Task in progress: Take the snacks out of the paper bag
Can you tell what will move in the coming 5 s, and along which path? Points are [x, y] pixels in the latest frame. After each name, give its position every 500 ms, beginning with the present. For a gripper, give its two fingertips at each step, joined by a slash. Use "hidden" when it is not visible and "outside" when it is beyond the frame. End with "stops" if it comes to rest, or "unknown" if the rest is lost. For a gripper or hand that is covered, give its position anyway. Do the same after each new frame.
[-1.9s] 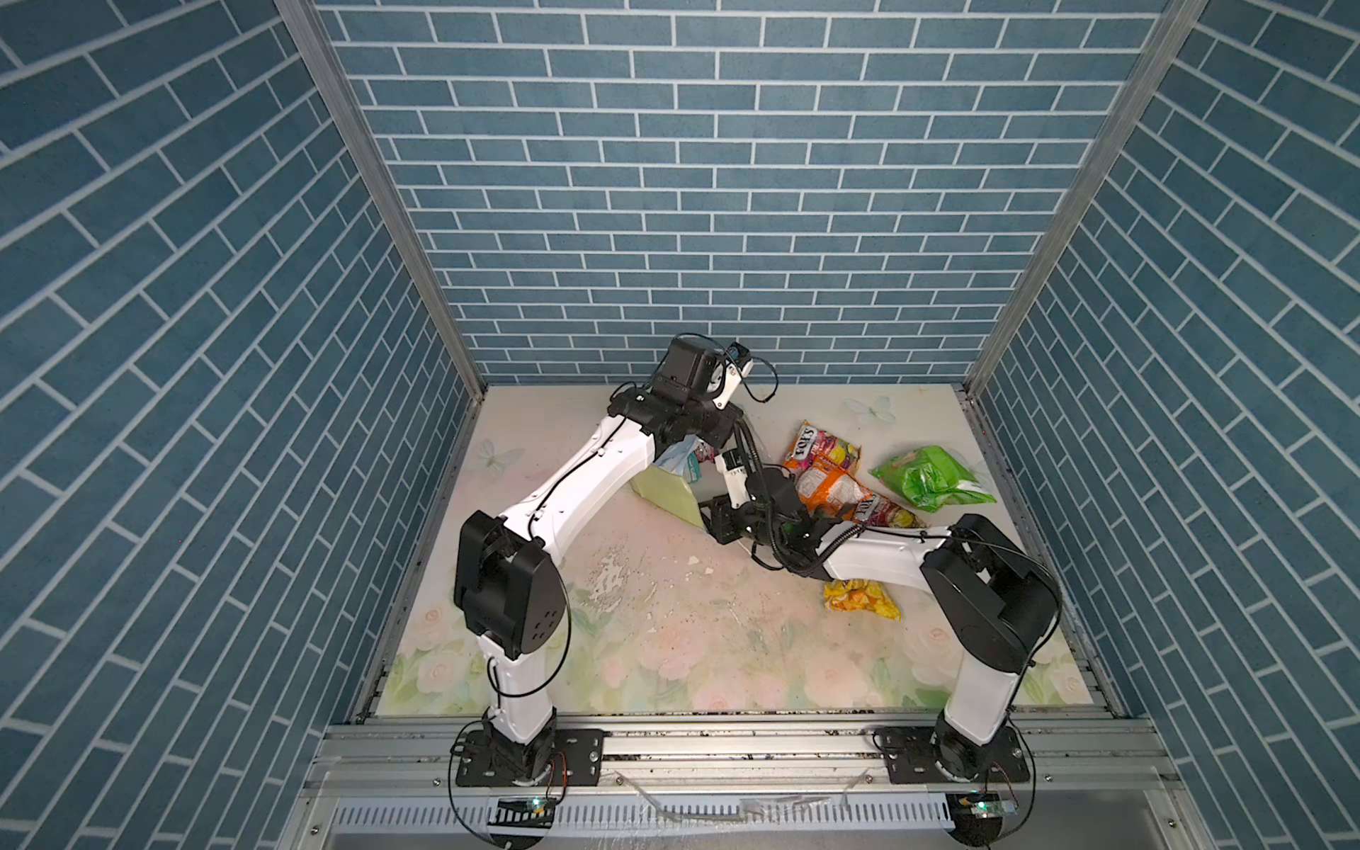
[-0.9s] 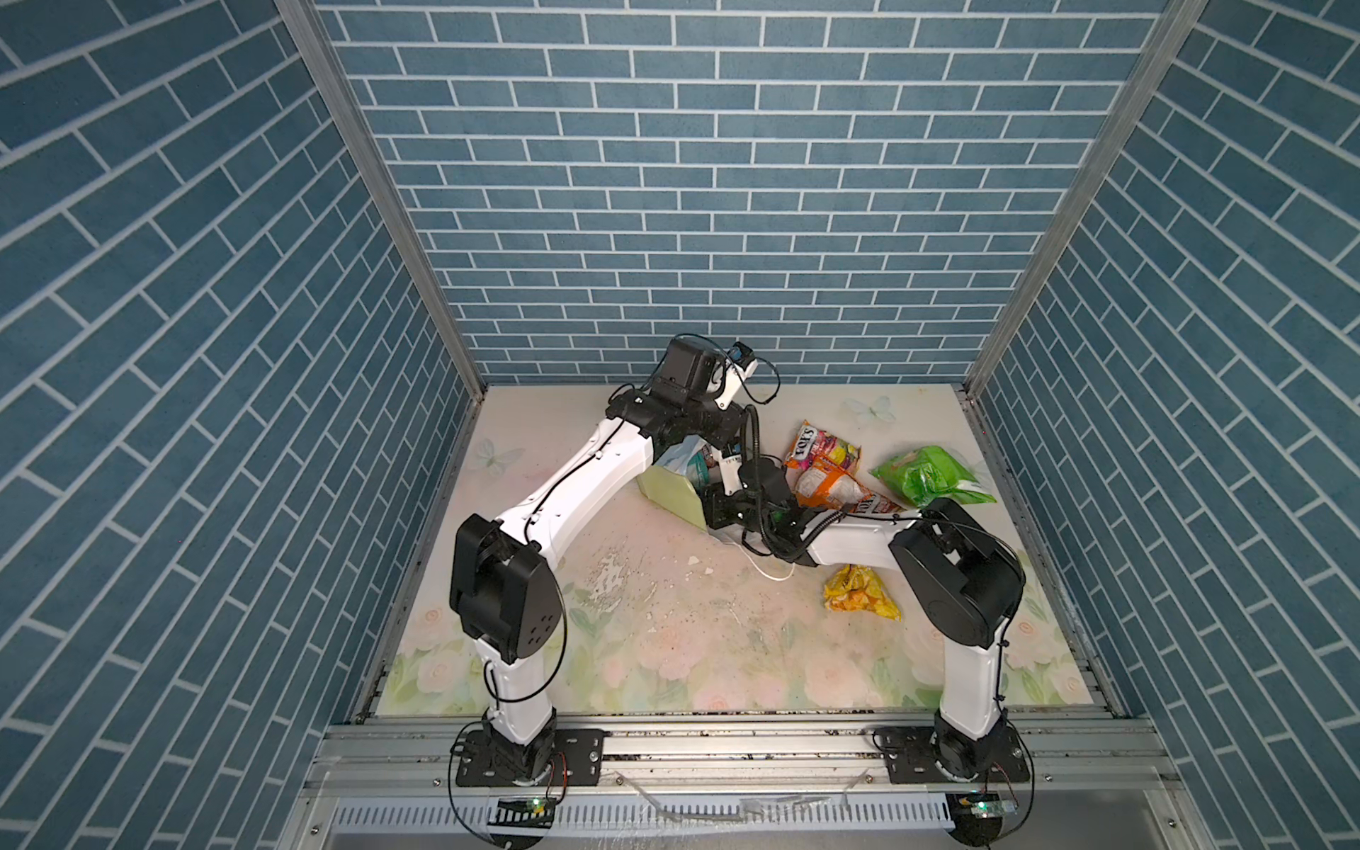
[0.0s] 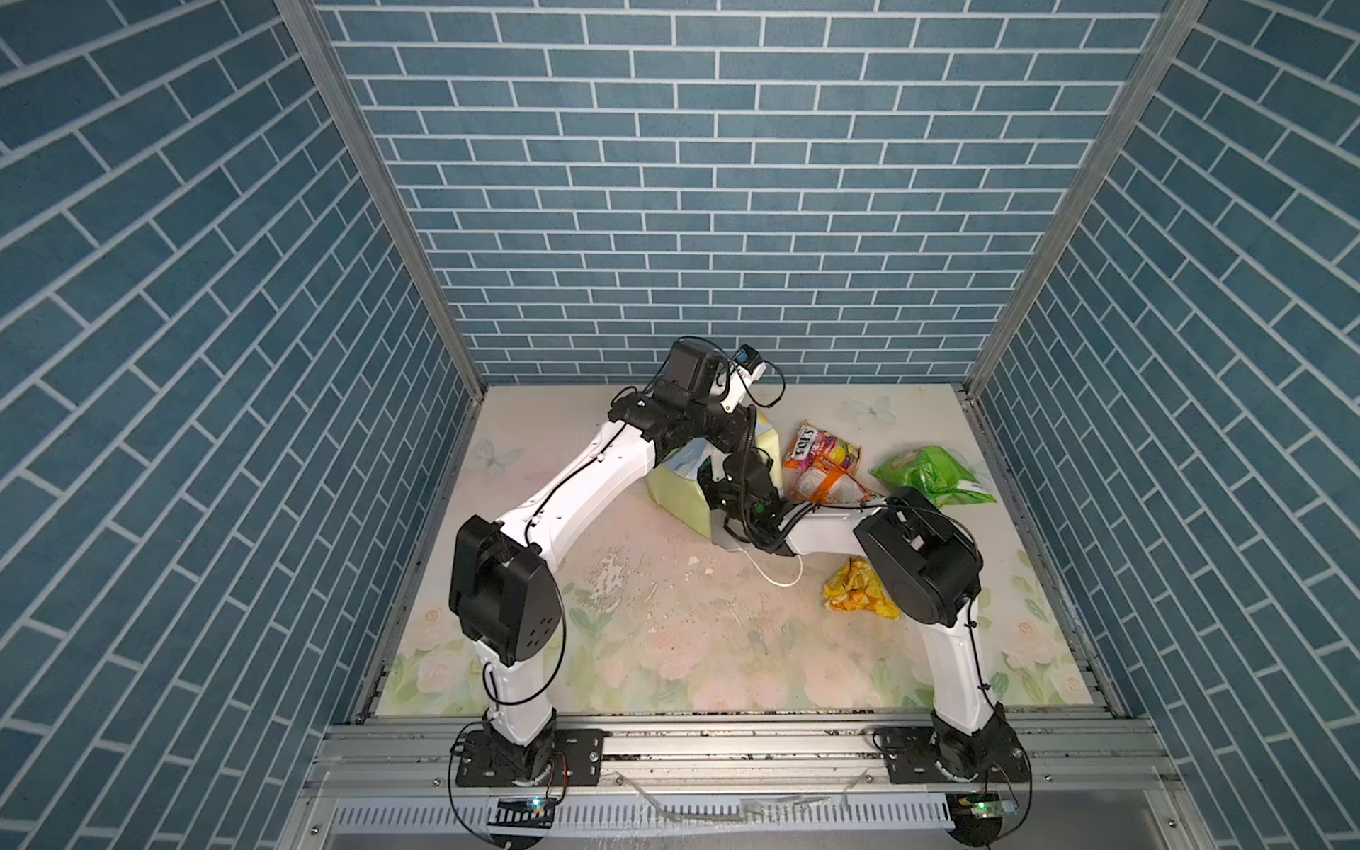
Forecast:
robot's right gripper: [671, 475]/[705, 470] [689, 470]/[696, 469] [694, 471]/[694, 471] [713, 467]/[714, 467] [690, 461]/[714, 458] [678, 462]/[712, 459] [682, 465]/[717, 462] [683, 465]/[718, 463] [672, 448]/[709, 449] [688, 452]/[696, 453] [702, 460]/[710, 460]

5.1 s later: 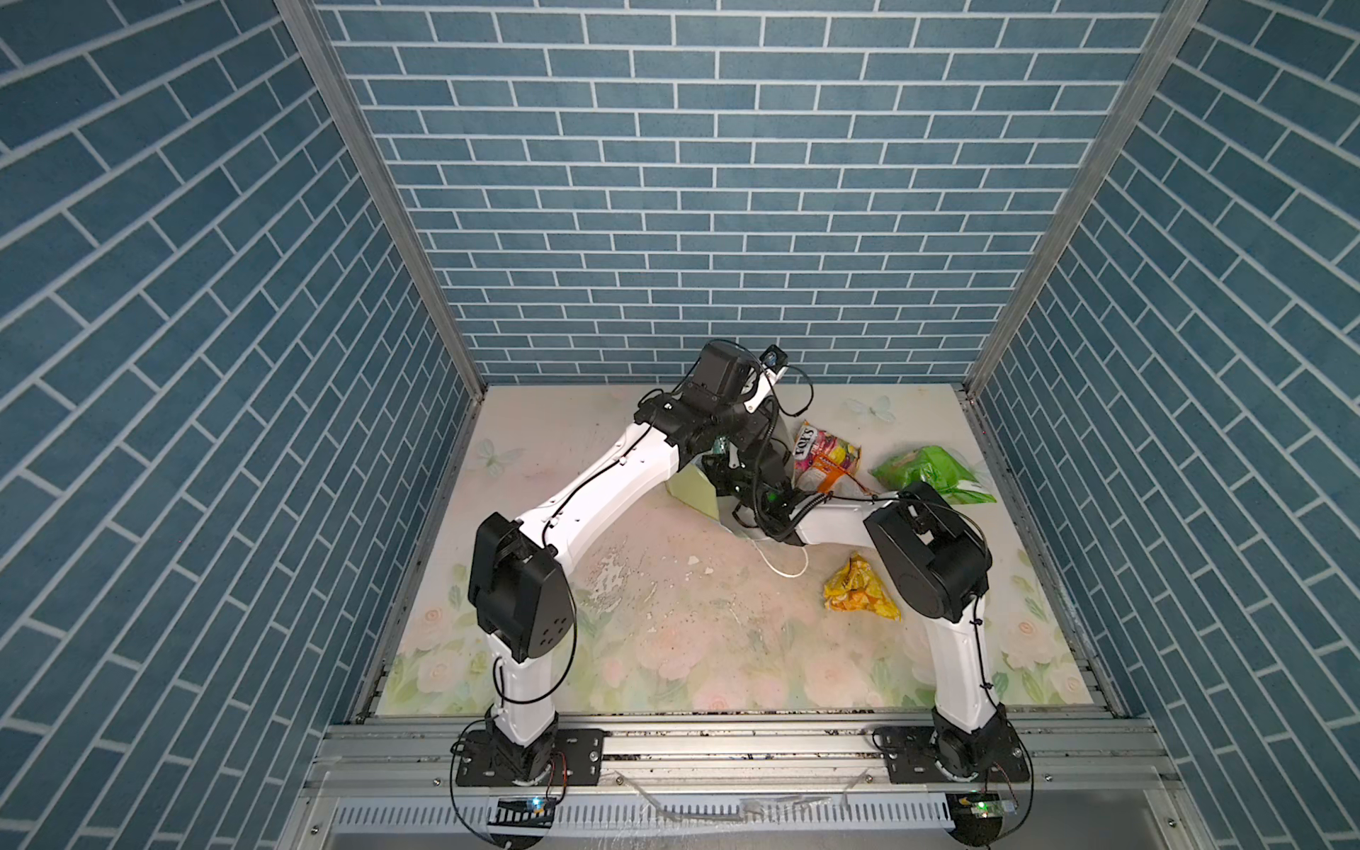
paper bag: [722, 467] [721, 469] [716, 466] [716, 465] [716, 461] [716, 459] [715, 455] [712, 446] [701, 440] [697, 440] [687, 445]
teal snack packet: [712, 455] [712, 459] [716, 459] [722, 457] [734, 449] [743, 442] [754, 433] [771, 421] [786, 410] [812, 393] [847, 383]
pink and purple candy packet: hidden hidden [714, 474] [714, 472] [716, 468] [712, 466] [713, 459] [716, 450] [718, 442] [708, 444] [689, 453]
robot's left gripper: [755, 407]/[757, 408] [747, 401]/[749, 402] [744, 397]/[745, 398] [743, 395]/[744, 396] [740, 390]/[741, 392] [736, 388]/[738, 389] [734, 384]/[735, 385] [721, 379]/[723, 380] [713, 382]/[714, 382] [698, 384]/[700, 384] [667, 389]/[669, 390]
robot's right gripper: [703, 458]/[712, 458] [708, 449]/[716, 448] [717, 441]/[726, 441] [730, 436]/[739, 435] [742, 431]/[752, 430] [748, 429]/[758, 428] [760, 425]/[770, 424] [777, 419]/[787, 418] [792, 410]/[803, 409] [818, 393]/[829, 392] [851, 379]/[863, 380]

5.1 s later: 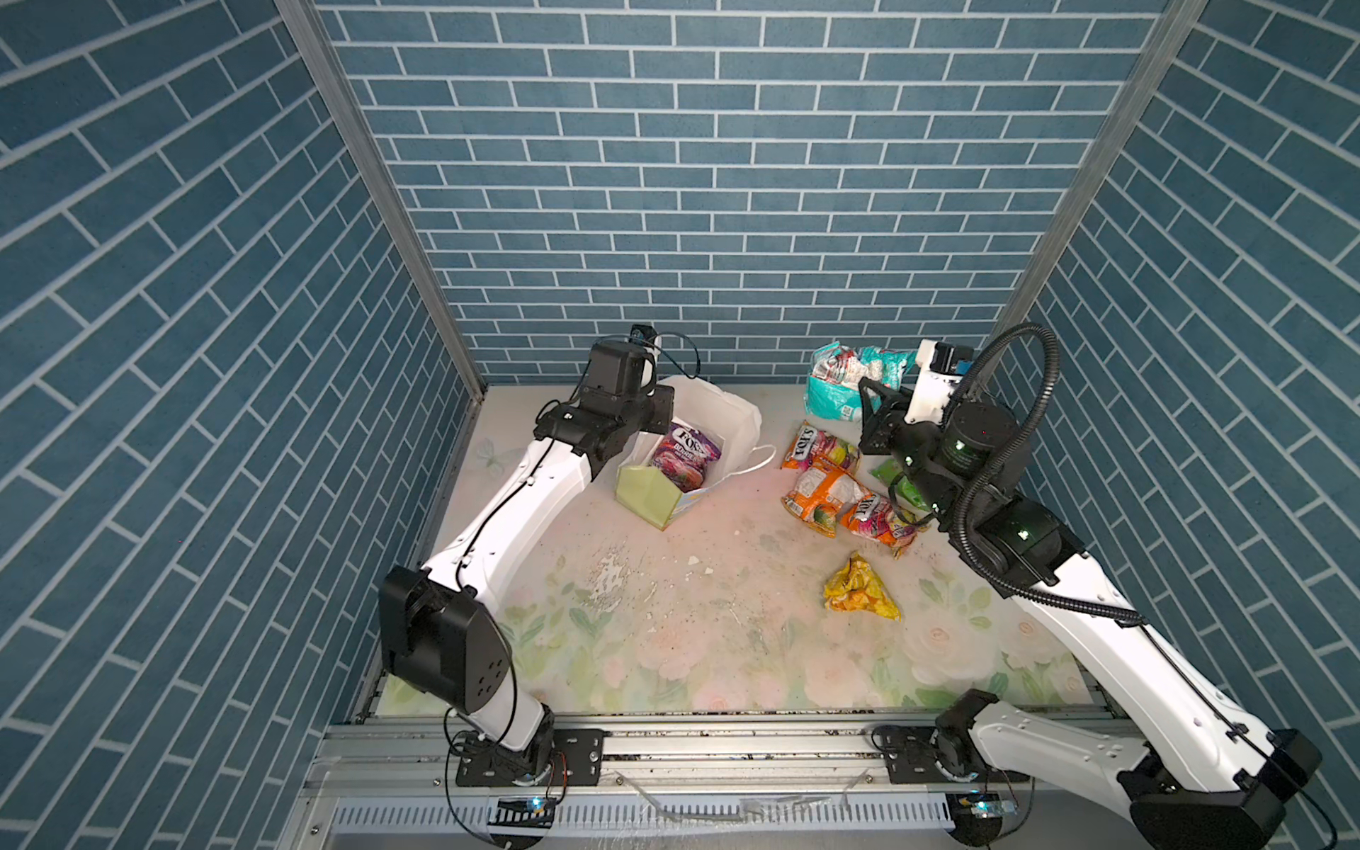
paper bag: [684, 446] [638, 493] [645, 493] [648, 487] [647, 463] [664, 464] [695, 481] [704, 487] stops
teal snack packet: [856, 380] [873, 395] [864, 474] [842, 506] [806, 536] [793, 548] stops
pink and purple candy packet: [684, 455] [644, 487] [646, 479] [649, 482] [649, 470] hidden hidden hidden hidden hidden hidden
robot's left gripper: [660, 395]/[661, 395] [632, 405]/[633, 405] [624, 407]/[626, 407] [628, 410]/[630, 410] [635, 397]/[637, 398] [620, 344]/[622, 344] [705, 395]/[706, 396] [745, 430]/[746, 431] stops
robot's right gripper: [863, 380]/[875, 381] [880, 394]/[891, 396] [876, 469]/[885, 474] [859, 473]/[887, 488] [853, 456]/[884, 471] [828, 442]/[855, 453] [783, 471]/[810, 474] [763, 504]/[786, 500] [727, 503]/[749, 497] [714, 499]/[735, 493] [710, 501]/[731, 495]

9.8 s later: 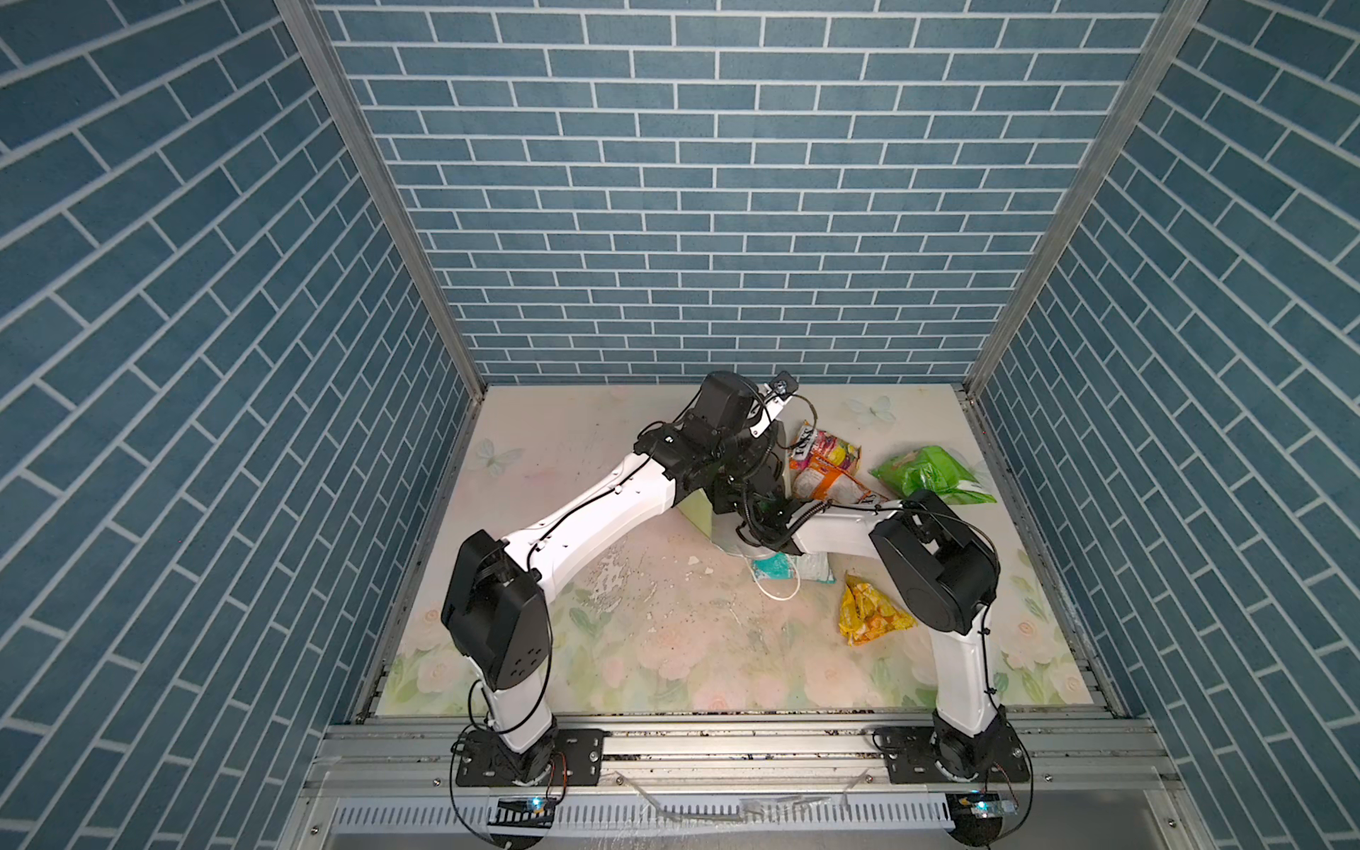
robot's right gripper: [701, 478]/[743, 472] [712, 472]/[737, 470] [709, 468]/[746, 466] [706, 464]/[742, 462] [725, 465]/[730, 465] [739, 473]/[740, 473] [745, 476]/[746, 476] [751, 475]/[753, 475] [759, 469]/[759, 469] [766, 457]/[767, 457] [778, 456]/[778, 456]

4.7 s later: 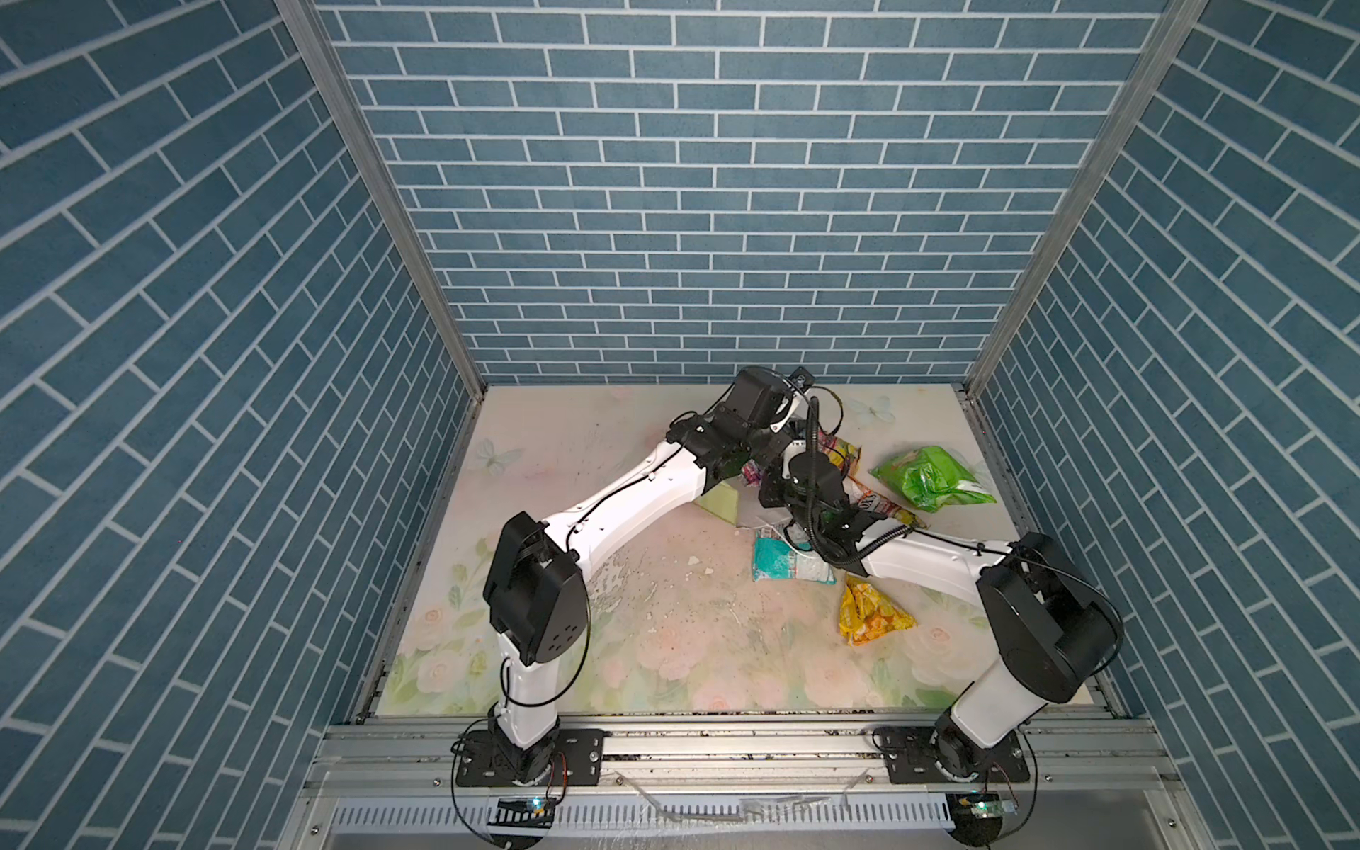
paper bag: [748, 472] [744, 463] [739, 454] [726, 449] [719, 465] [716, 480] [716, 486] [716, 489] [712, 490] [703, 487] [698, 481]
pink and purple candy packet: [761, 465] [773, 455] [785, 446] [794, 442] [808, 434] [852, 430] [870, 446] [852, 457] stops
robot's left gripper: [771, 418]/[772, 419] [762, 410]/[763, 411] [755, 406]/[756, 407] [747, 404]/[748, 404] [738, 414]/[739, 415] [726, 419]/[727, 420] [724, 424]/[725, 425] [720, 426]/[721, 427] [715, 425]/[728, 435] [702, 422]/[745, 460] [664, 425]/[712, 456]
robot's right gripper: [770, 460]/[770, 460] [784, 454]/[785, 454] [795, 453]/[795, 453] [809, 449]/[809, 449] [819, 445]/[820, 445] [865, 438]/[866, 438] [884, 452]/[885, 453] [869, 448]/[876, 450] [853, 431]/[884, 440] [859, 426]/[892, 436] [866, 438]/[901, 447]

